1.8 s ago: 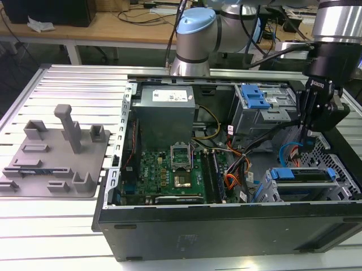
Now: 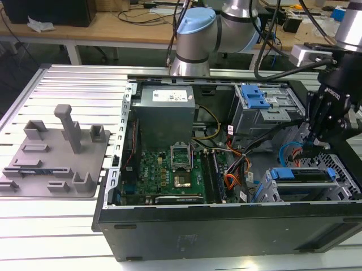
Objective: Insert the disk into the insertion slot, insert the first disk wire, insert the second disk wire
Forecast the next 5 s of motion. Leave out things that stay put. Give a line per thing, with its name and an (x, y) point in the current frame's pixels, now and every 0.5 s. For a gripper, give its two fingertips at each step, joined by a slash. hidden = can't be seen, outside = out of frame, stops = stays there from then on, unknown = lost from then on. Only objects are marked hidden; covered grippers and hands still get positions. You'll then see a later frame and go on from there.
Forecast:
gripper: (310, 151)/(312, 153) (313, 151)/(314, 154) (315, 154)/(316, 157) stops

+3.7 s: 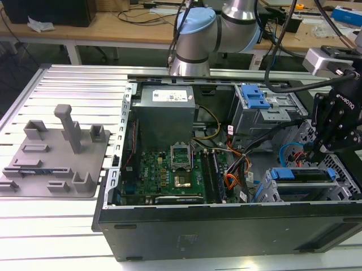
gripper: (315, 155)/(317, 158) (314, 154)/(316, 157) (314, 154)/(316, 157) (315, 155)/(316, 158) (315, 155)/(317, 158) (316, 157)/(318, 160) (317, 159)/(319, 162) (318, 160)/(320, 163) stops

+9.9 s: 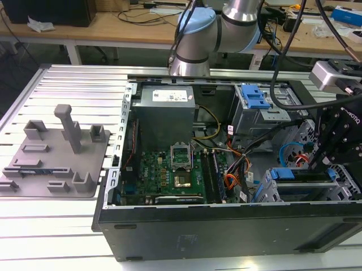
gripper: (317, 165)/(319, 168) (316, 166)/(318, 169) (316, 168)/(318, 171) (319, 160)/(323, 167) (324, 152)/(328, 158) (324, 152)/(329, 158) (324, 152)/(328, 158) (324, 151)/(328, 158) (320, 145)/(324, 150) (320, 144)/(324, 149) (324, 138)/(328, 144)

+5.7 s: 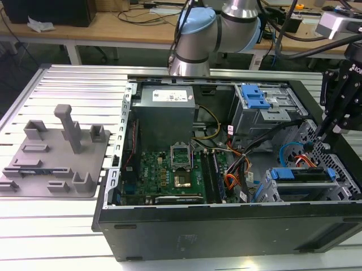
gripper: (324, 136)/(328, 141) (320, 134)/(329, 144) (319, 136)/(329, 146) (314, 137)/(324, 147) (308, 138)/(318, 149) (308, 142)/(315, 149) (308, 143)/(315, 150) (306, 144)/(314, 151) (308, 146)/(311, 148) (307, 145)/(309, 147) (306, 144)/(308, 146)

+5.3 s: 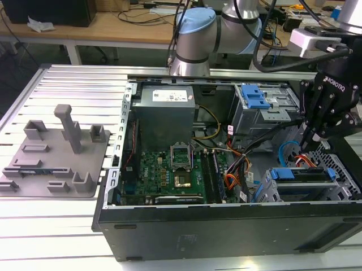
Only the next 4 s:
gripper: (306, 145)/(309, 148) (307, 147)/(309, 150) (307, 148)/(309, 151) (308, 148)/(310, 151) (310, 149)/(312, 152) (310, 148)/(312, 151) (310, 148)/(312, 151) (310, 149)/(312, 152) (312, 153)/(314, 156)

